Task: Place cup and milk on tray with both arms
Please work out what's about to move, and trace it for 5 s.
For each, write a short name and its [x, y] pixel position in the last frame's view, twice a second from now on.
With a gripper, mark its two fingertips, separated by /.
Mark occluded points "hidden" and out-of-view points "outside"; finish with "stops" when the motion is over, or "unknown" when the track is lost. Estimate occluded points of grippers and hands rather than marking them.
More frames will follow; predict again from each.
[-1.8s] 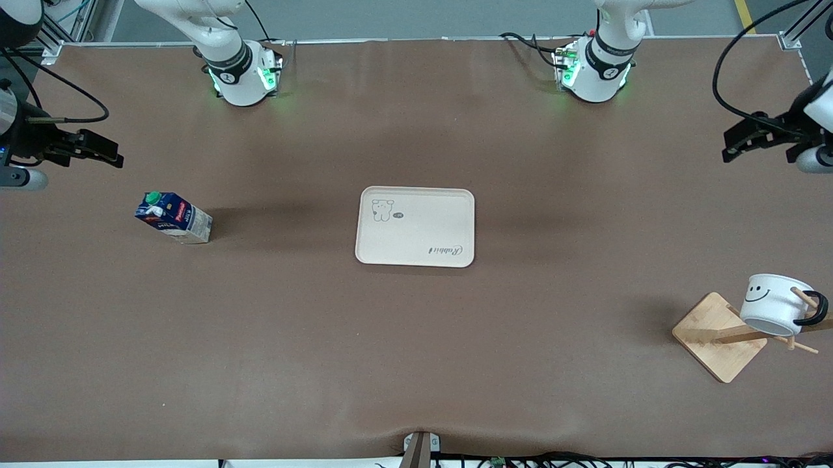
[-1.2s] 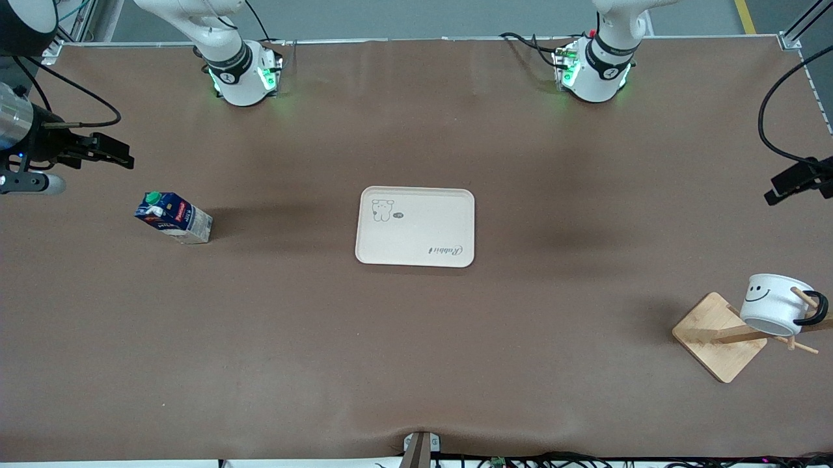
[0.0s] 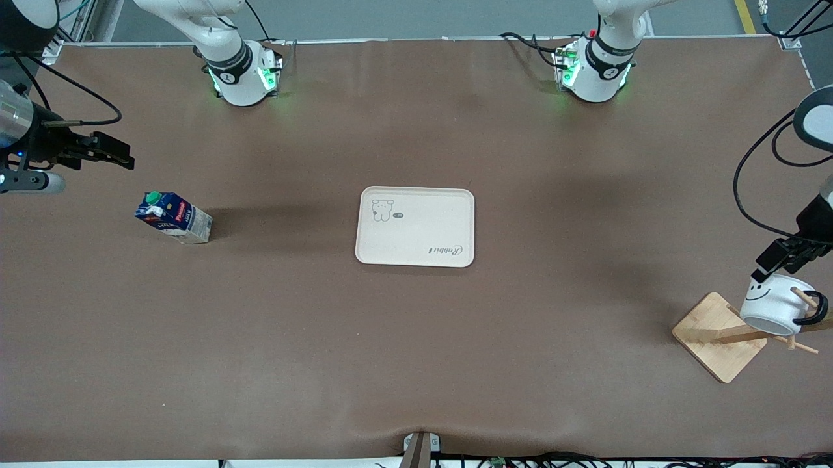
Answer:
white smiley mug: [780, 306] [778, 311] [782, 313] [766, 304] [750, 295] [679, 265] [602, 246] [553, 233] [506, 221] [462, 209] [457, 208]
robot's left gripper: [759, 281]/[788, 272] [758, 298]/[781, 291] [763, 300]/[776, 297] [756, 302]/[760, 301] [727, 282]/[730, 282] [662, 257]/[665, 256] [584, 243]/[587, 242] [521, 229]/[523, 227] [477, 221]/[480, 219] [446, 214]/[449, 212] [443, 213]/[445, 211]
robot's right gripper: [81, 165]/[131, 164] [80, 164]/[129, 164] [80, 164]/[129, 164] [81, 164]/[130, 163] [78, 164]/[128, 164] [78, 168]/[127, 168] [80, 178]/[127, 179] [98, 189]/[142, 192] [86, 189]/[127, 195] [82, 189]/[122, 198] [112, 211]/[148, 217]

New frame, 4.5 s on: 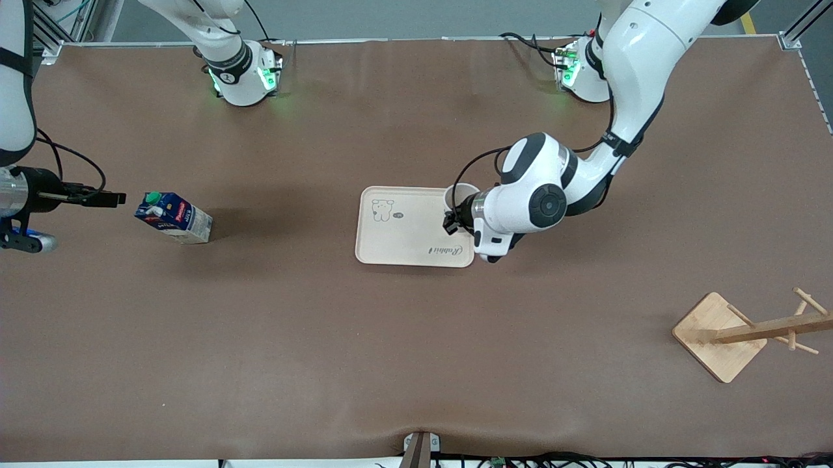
blue and white milk carton: [174, 217] [174, 217] [174, 217] [175, 217] [191, 204] [233, 197] [296, 193] [366, 207] [377, 211] stops
robot's left gripper: [448, 215]/[450, 213] [443, 213]/[445, 211] [439, 222]/[448, 210] [444, 251]/[465, 223] [528, 262]/[557, 232] [620, 263]/[653, 235] [647, 243]/[685, 216] [698, 198]/[751, 181] [721, 156]/[779, 148] [710, 136]/[768, 130] [703, 129]/[761, 125]
robot's right gripper: [82, 188]/[122, 197] [110, 212]/[147, 218] [132, 199]/[167, 203] [146, 204]/[170, 206] [160, 191]/[186, 191] [206, 180]/[230, 181] [274, 180]/[296, 182] [353, 189]/[374, 192] [364, 198]/[387, 201] [354, 198]/[392, 203] [286, 167]/[330, 177]

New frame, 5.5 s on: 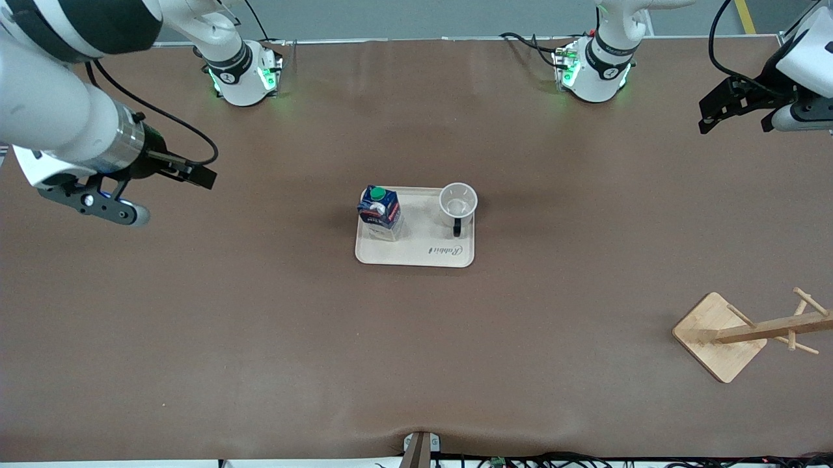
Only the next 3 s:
robot's right gripper: [157, 164]/[207, 180] [89, 173]/[141, 172] [31, 175]/[84, 169] [36, 167]/[90, 161] [49, 162]/[101, 160] stops

